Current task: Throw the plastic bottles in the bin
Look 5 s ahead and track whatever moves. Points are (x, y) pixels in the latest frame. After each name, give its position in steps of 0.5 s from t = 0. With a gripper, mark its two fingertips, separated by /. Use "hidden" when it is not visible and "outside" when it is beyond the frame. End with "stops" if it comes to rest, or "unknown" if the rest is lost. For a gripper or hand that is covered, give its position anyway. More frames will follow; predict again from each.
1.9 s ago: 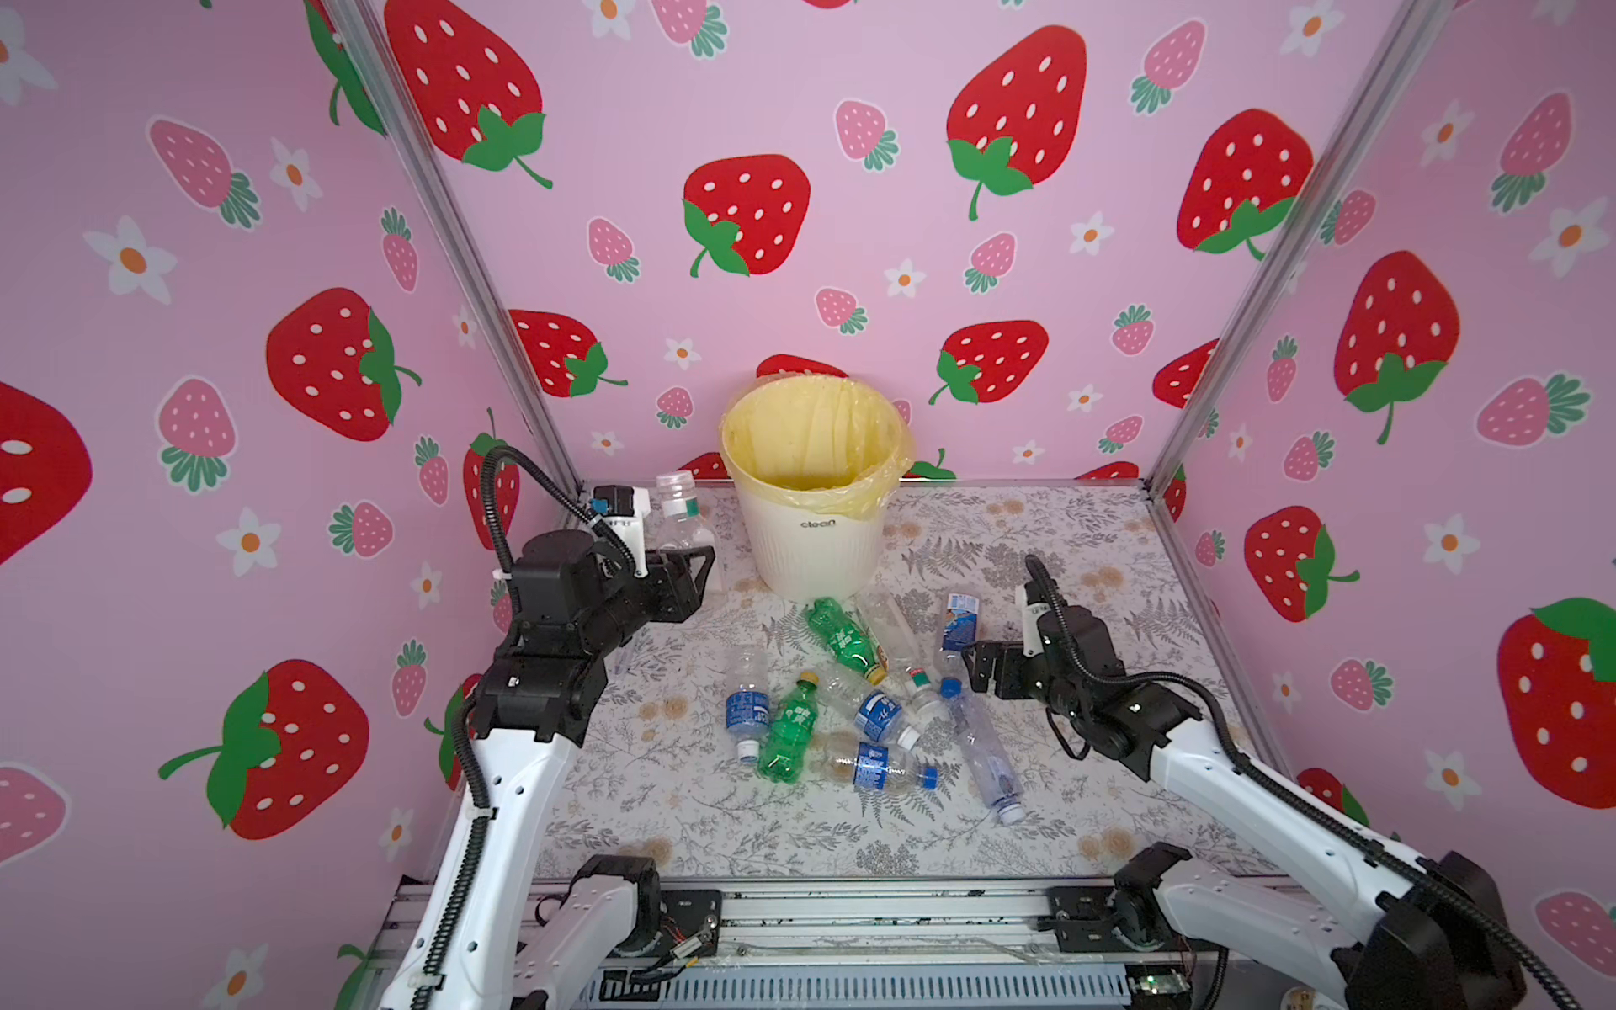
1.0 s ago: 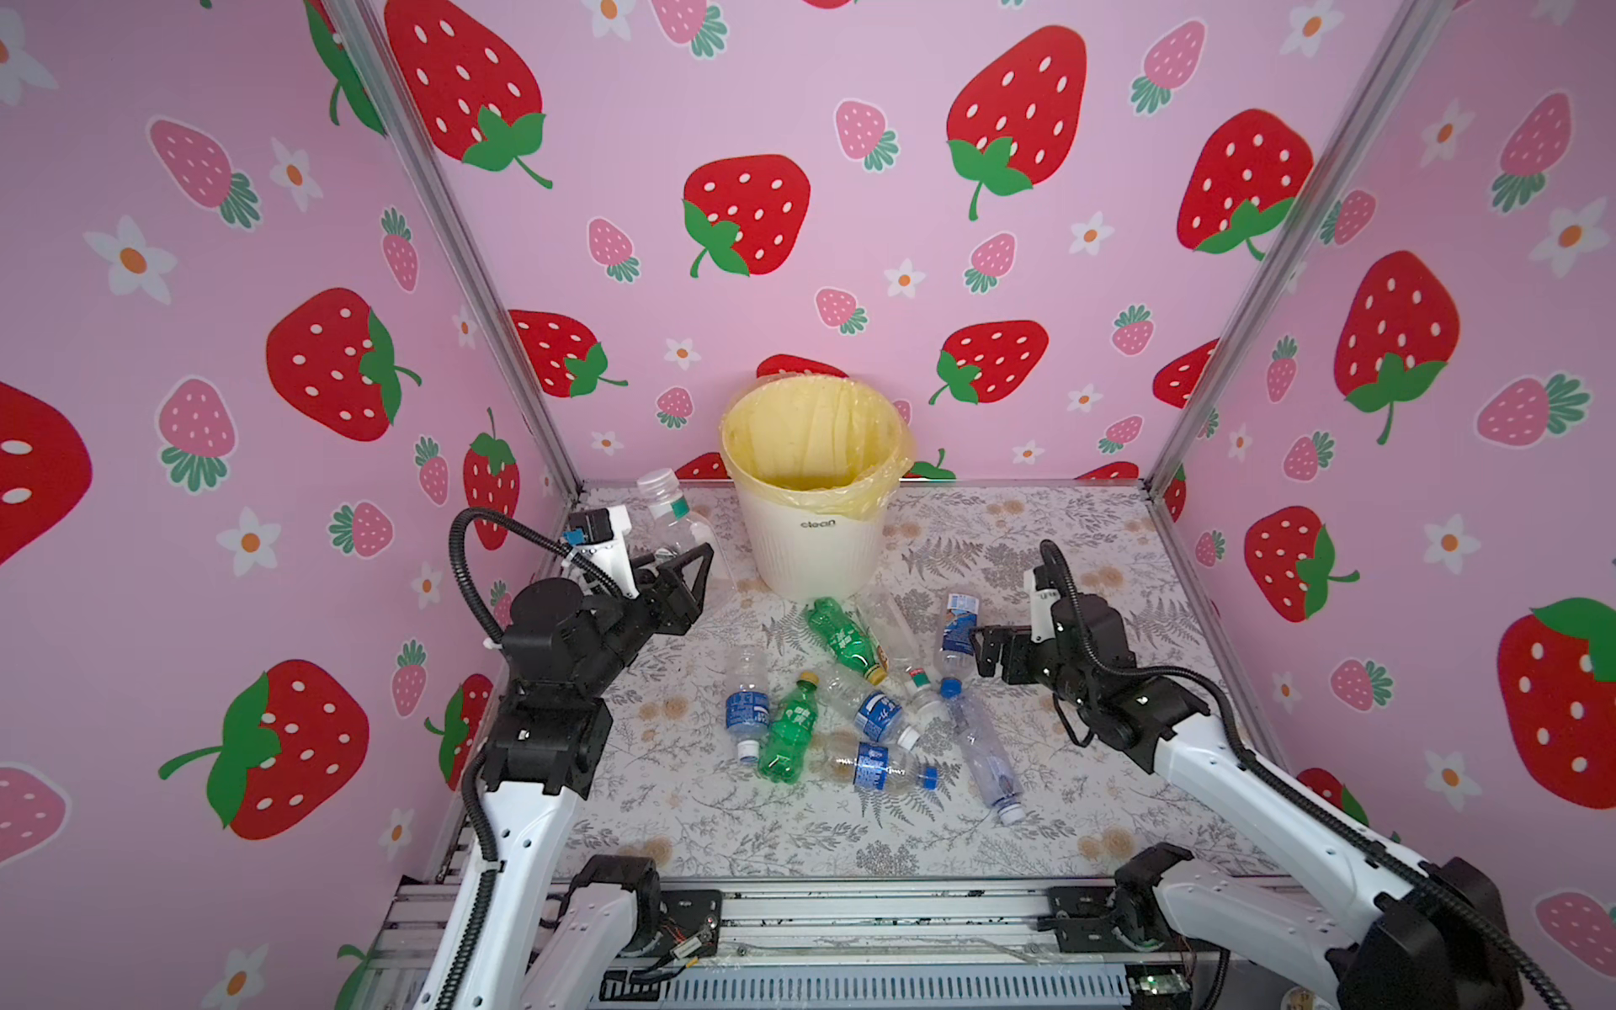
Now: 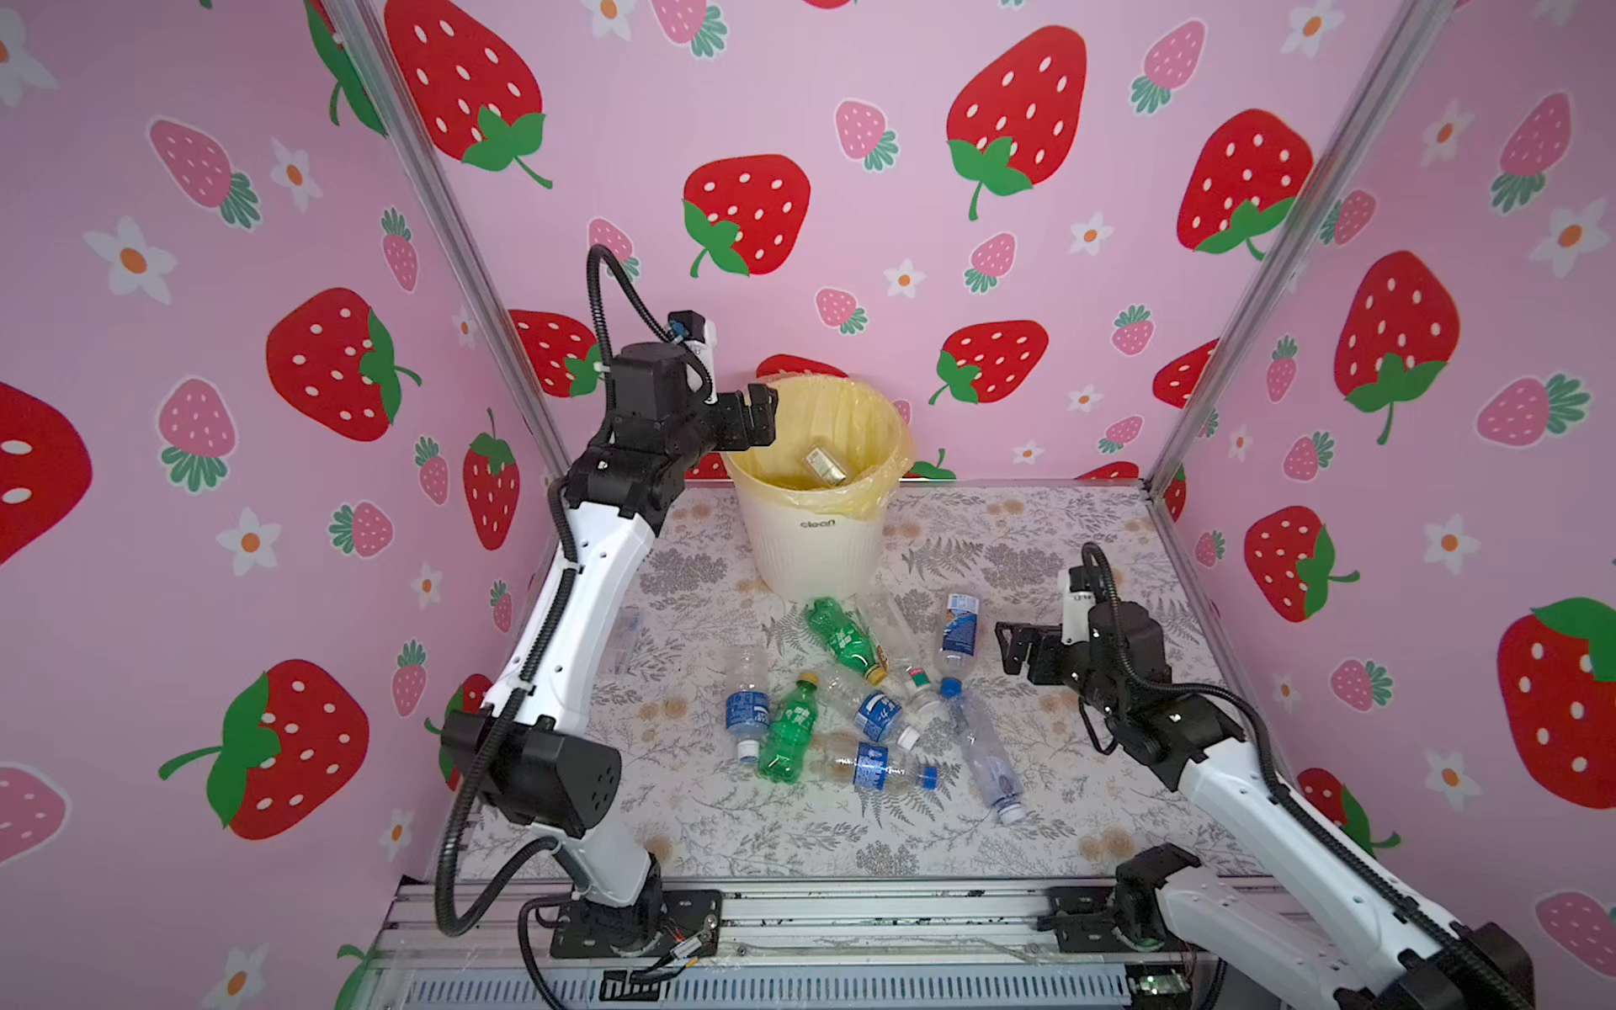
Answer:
robot's left gripper: (711, 394)/(776, 393) (676, 423)/(746, 423) (688, 506)/(752, 503) (684, 578)/(743, 564) (677, 620)/(736, 603) (669, 622)/(728, 603) (669, 622)/(725, 601) stops
robot's right gripper: (1000, 624)/(1057, 630) (999, 627)/(1056, 634) (991, 643)/(1047, 650) (991, 675)/(1046, 687) (990, 680)/(1043, 691) (966, 706)/(1019, 711) (948, 725)/(1002, 725) (947, 732)/(1000, 731) (955, 737)/(994, 736) (962, 735)/(992, 734) (971, 720)/(1001, 721)

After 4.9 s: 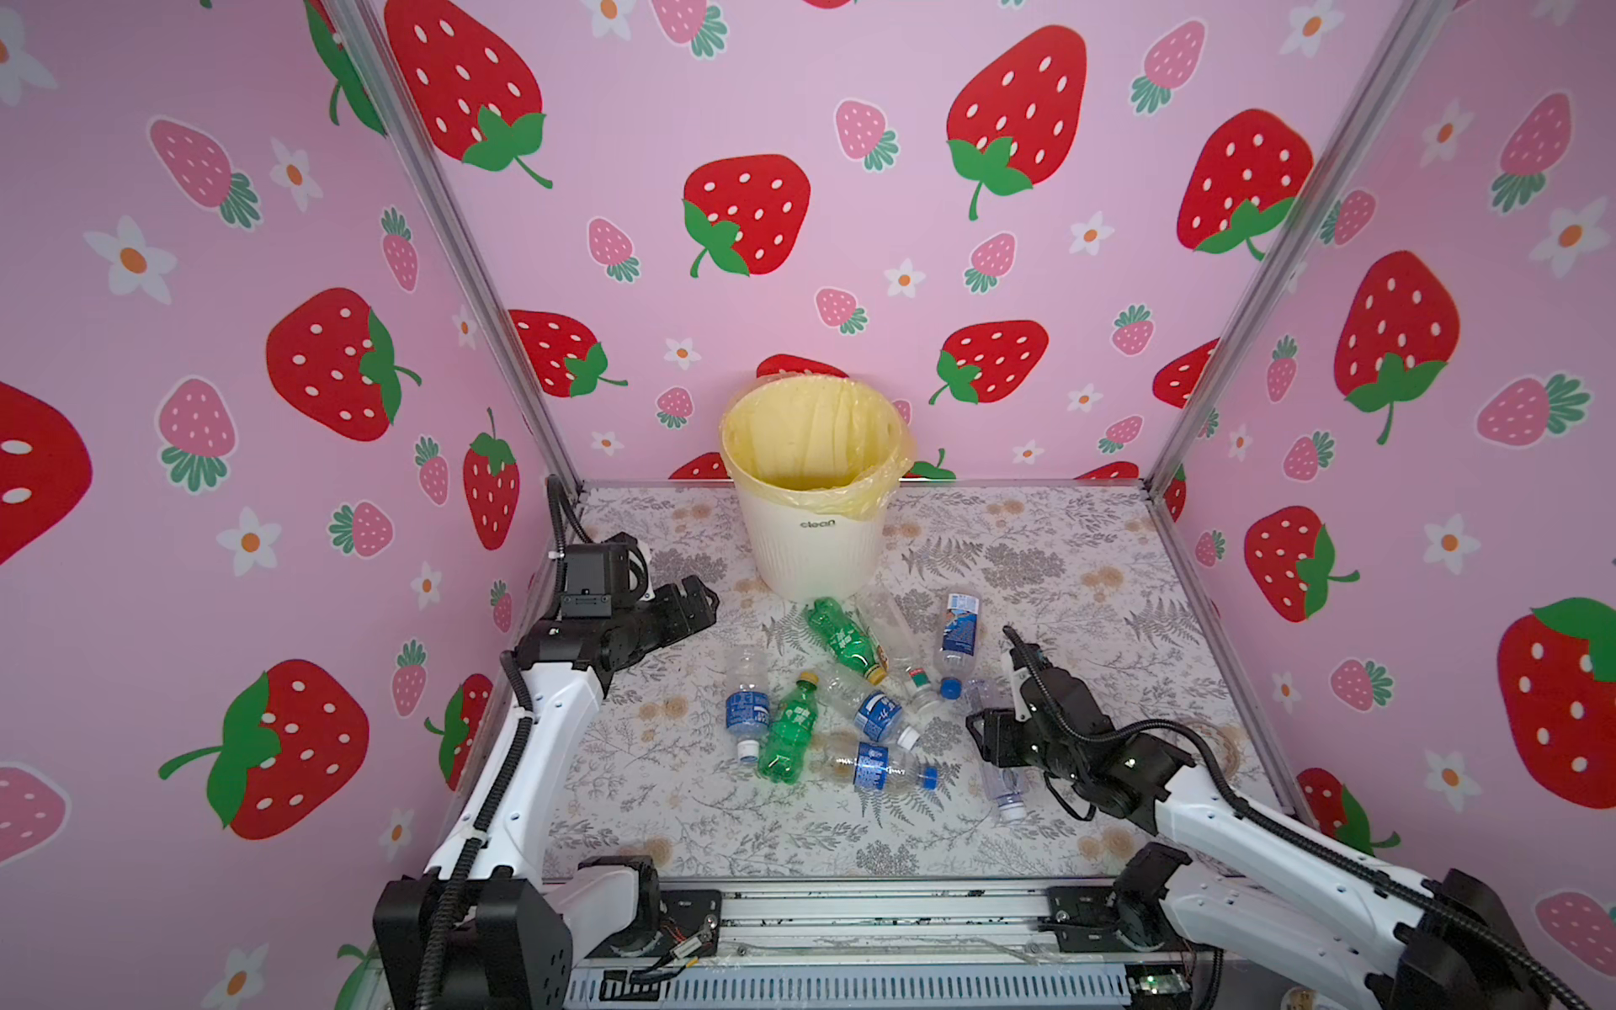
tall clear bottle with white cap: (1000, 750) (1002, 722) (1005, 672) (983, 592) (961, 527) (944, 493) (958, 504) (930, 446) (846, 447) (808, 480) (808, 480)
robot's right gripper: (969, 722)/(998, 723) (973, 690)/(1002, 692) (980, 637)/(1009, 638) (956, 568)/(988, 567) (935, 493)/(967, 491) (920, 462)/(952, 461) (938, 473)/(968, 471) (926, 460)/(957, 457) (802, 321)/(857, 315) (864, 401)/(921, 394) (912, 494)/(971, 489)

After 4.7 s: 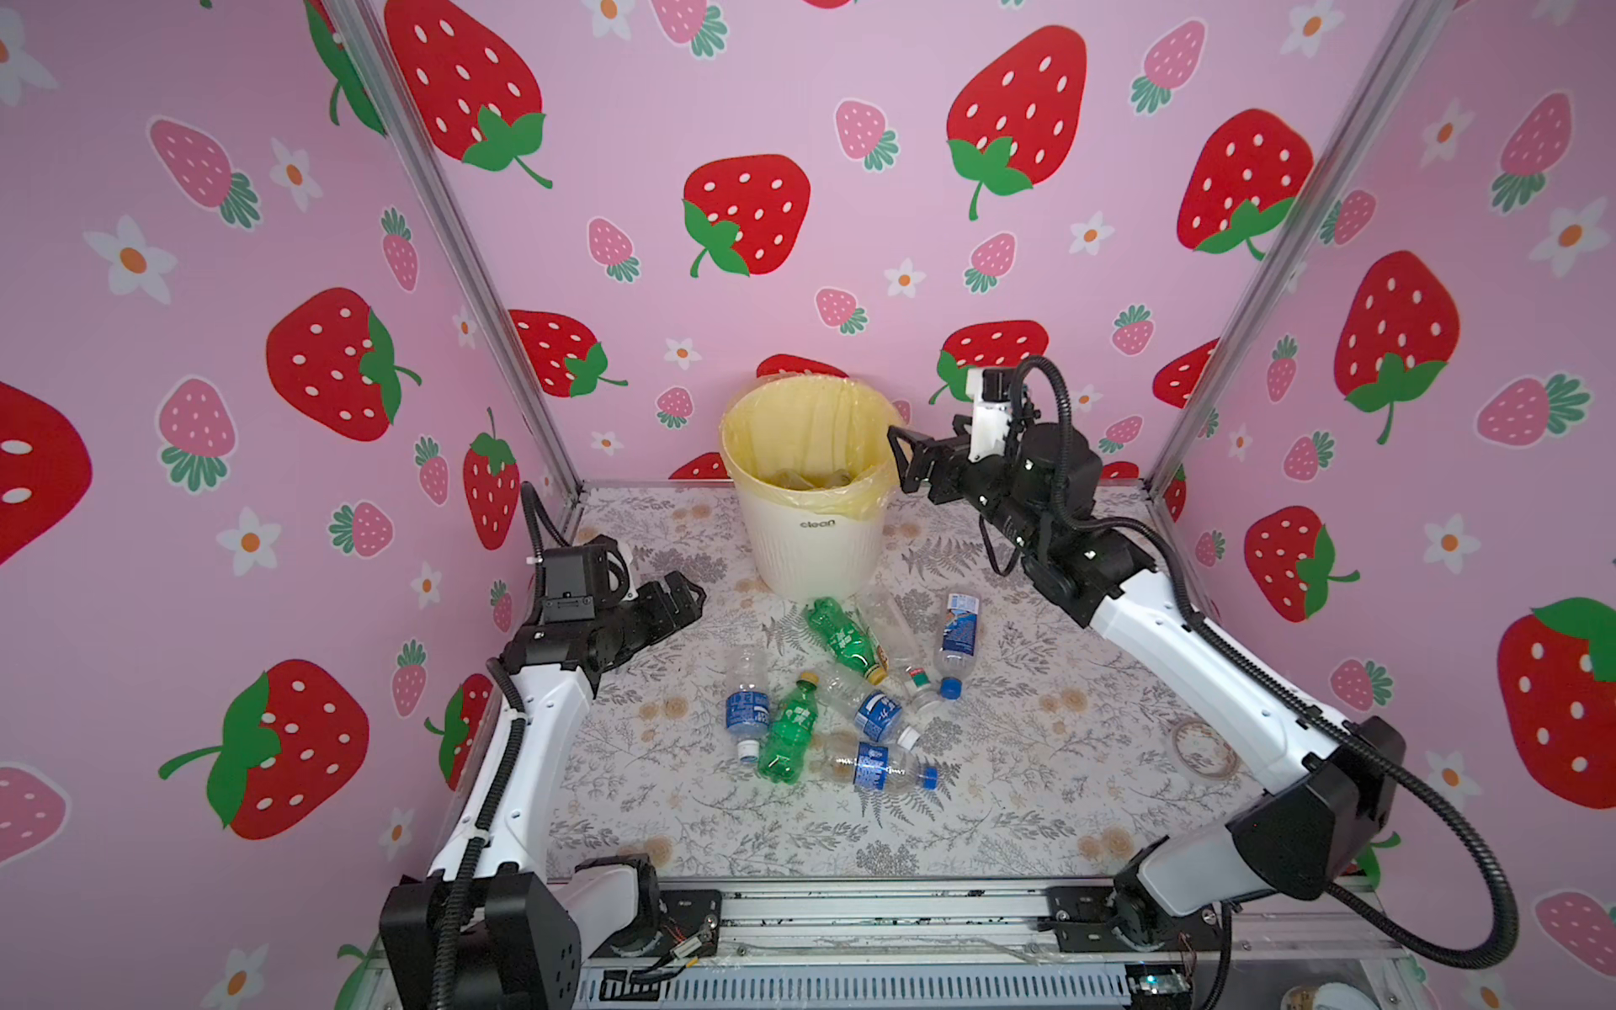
blue-label bottle with white cap: (747, 699) (747, 699) (747, 699) (747, 699) (747, 699) (747, 699) (747, 698) (747, 695) (745, 683) (740, 663) (738, 638)
robot's left gripper: (650, 622)/(701, 592) (650, 622)/(700, 592) (668, 634)/(720, 606) (697, 662)/(755, 643) (708, 679)/(768, 670) (720, 692)/(779, 686) (723, 701)/(771, 696) (730, 699)/(766, 695) (733, 696)/(763, 692) (720, 675)/(750, 668) (718, 647)/(748, 638)
robot's right gripper: (891, 426)/(949, 420) (933, 520)/(991, 517) (967, 596)/(1024, 595) (969, 642)/(1025, 638) (974, 651)/(1030, 650) (973, 656)/(1029, 654) (980, 657)/(1036, 656) (983, 659)/(1040, 658) (984, 659)/(1041, 660) (991, 665)/(1047, 668) (997, 672)/(1053, 680)

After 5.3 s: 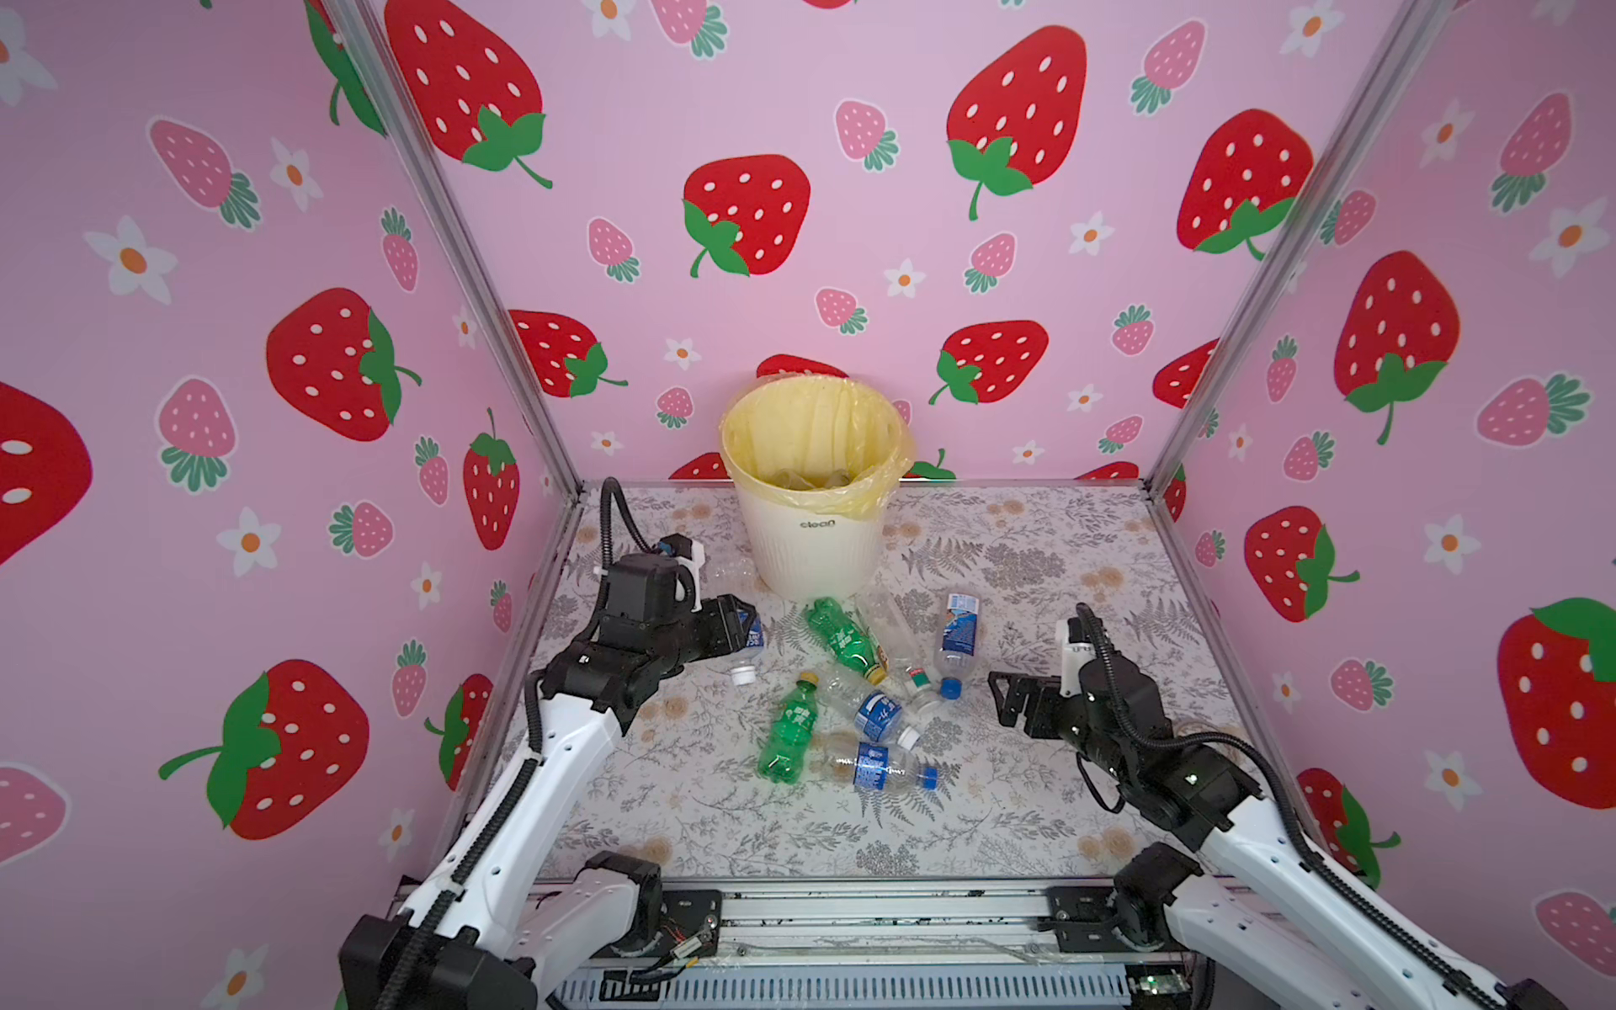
blue-label bottle with white cap: (740, 619) (735, 578) (723, 555) (705, 553) (711, 522) (759, 448) (793, 480) hidden hidden hidden hidden
robot's left gripper: (721, 617)/(752, 611) (716, 574)/(747, 570) (707, 538)/(738, 534) (685, 549)/(717, 546) (689, 545)/(721, 540) (737, 382)/(794, 365) (699, 406)/(763, 392) (696, 521)/(756, 508) (677, 573)/(738, 561) (664, 590)/(724, 574) (663, 592)/(721, 574)
robot's right gripper: (993, 674)/(1049, 683) (984, 674)/(1039, 683) (978, 671)/(1033, 680) (978, 674)/(1033, 682) (977, 674)/(1032, 683) (978, 673)/(1033, 681) (982, 670)/(1036, 679) (978, 675)/(1033, 684) (970, 678)/(1026, 687) (959, 666)/(1014, 679) (948, 643)/(1004, 659)

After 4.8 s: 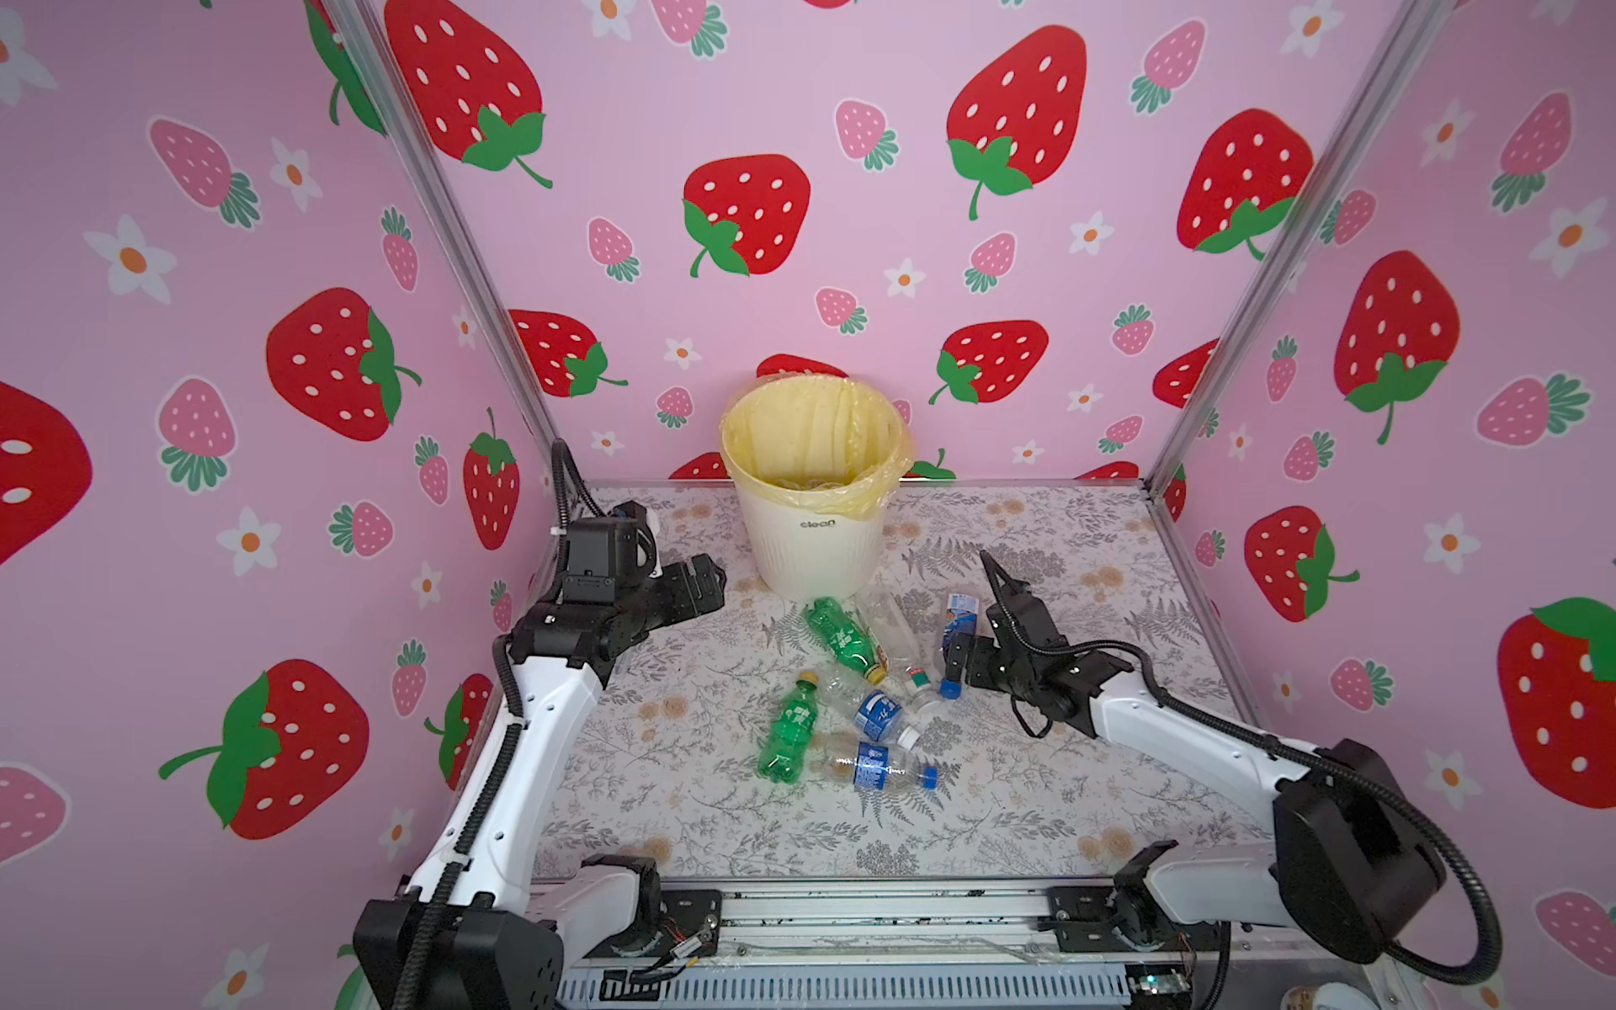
blue-label bottle with blue cap: (960, 639) (960, 639) (960, 639) (960, 639) (960, 639) (960, 639) (966, 642) (984, 649) (992, 640) (984, 595) (970, 538)
robot's right gripper: (949, 649)/(1005, 664) (944, 639)/(1000, 657) (938, 638)/(994, 656) (936, 640)/(987, 655) (938, 638)/(976, 649) (939, 637)/(973, 648) (944, 639)/(978, 650) (961, 642)/(995, 652) (971, 633)/(1001, 642) (957, 592)/(987, 596) (943, 531)/(973, 533)

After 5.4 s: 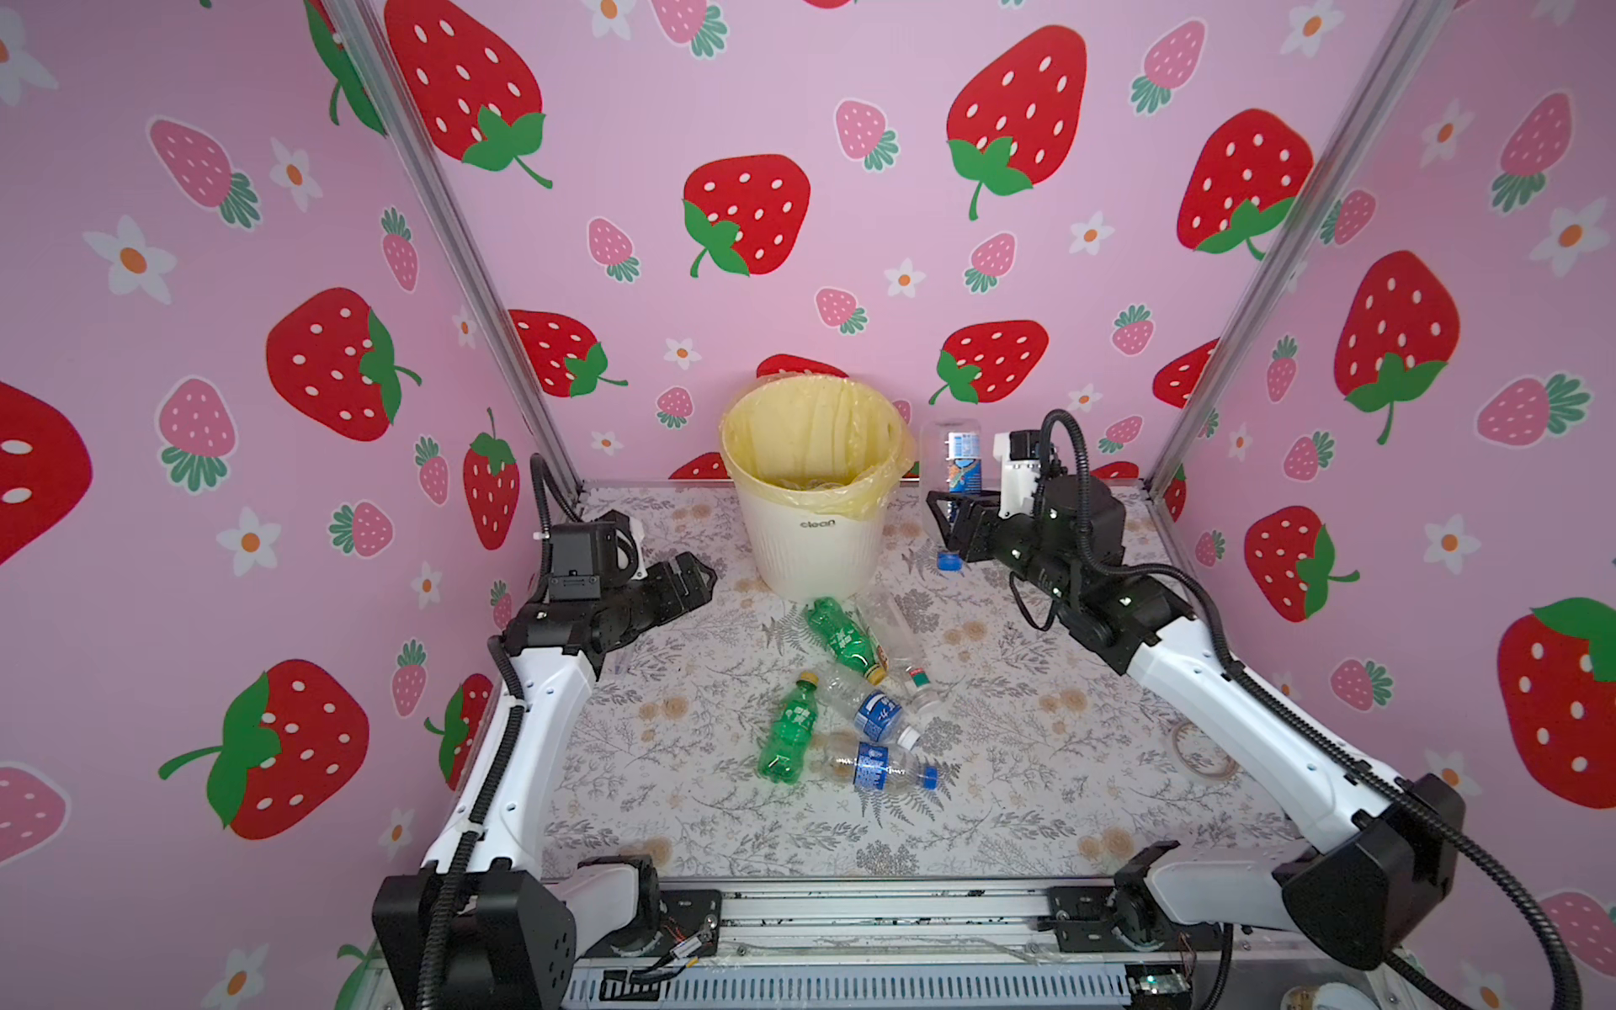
blue-label bottle with blue cap: (960, 497) (972, 530) (890, 479) (814, 429) (807, 450) (799, 472) stops
robot's left gripper: (659, 600)/(712, 574) (659, 600)/(712, 574) (660, 599)/(712, 573) (658, 597)/(709, 571) (655, 596)/(705, 568) (655, 596)/(705, 569) (656, 596)/(706, 569) (668, 623)/(721, 598) (708, 671)/(763, 653) (729, 707)/(789, 700) (752, 730)/(814, 736)
robot's right gripper: (931, 495)/(960, 496) (944, 529)/(973, 528) (897, 449)/(928, 446) (815, 402)/(870, 399) (884, 452)/(942, 449) (915, 528)/(972, 526) (936, 590)/(992, 591) (952, 629)/(1007, 631) (958, 644)/(1013, 645) (961, 660)/(1014, 661) (964, 671)/(1017, 673)

